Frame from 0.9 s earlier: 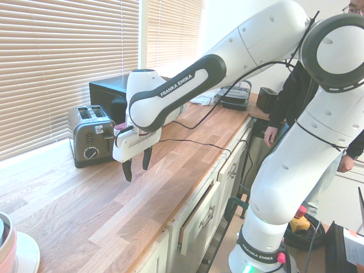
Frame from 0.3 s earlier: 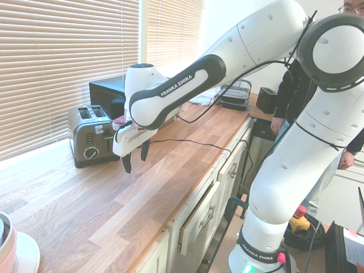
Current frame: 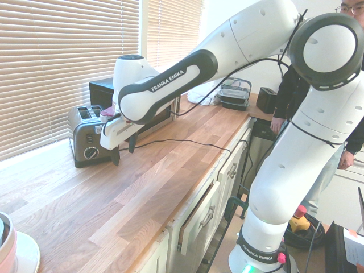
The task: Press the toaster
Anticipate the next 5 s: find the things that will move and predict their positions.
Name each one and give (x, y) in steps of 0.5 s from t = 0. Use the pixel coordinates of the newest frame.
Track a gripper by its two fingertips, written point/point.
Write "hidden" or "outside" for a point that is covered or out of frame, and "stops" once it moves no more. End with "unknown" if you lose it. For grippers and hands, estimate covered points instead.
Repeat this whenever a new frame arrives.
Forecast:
black toaster lever: (109, 136) (109, 136) (109, 136) (109, 136) (109, 136) (109, 136) (109, 136) (109, 136) (108, 137) (108, 142) (109, 146)
robot gripper: (117, 165)/(131, 152) (107, 147)/(122, 136) (96, 132)/(113, 123) (89, 141)/(106, 131) (94, 137)/(110, 126) (100, 135)/(111, 127) (104, 134)/(109, 130) (105, 134)/(107, 133) (106, 137)/(108, 135) (107, 141)/(109, 140) (107, 146)/(109, 144)

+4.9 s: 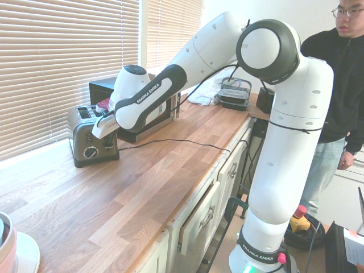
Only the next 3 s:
robot gripper: (107, 146)/(109, 144) (107, 148)/(109, 146) (107, 148)/(109, 146) (105, 146)/(108, 144) (121, 144)/(123, 142) (132, 151)/(135, 150) (136, 160)/(139, 158)

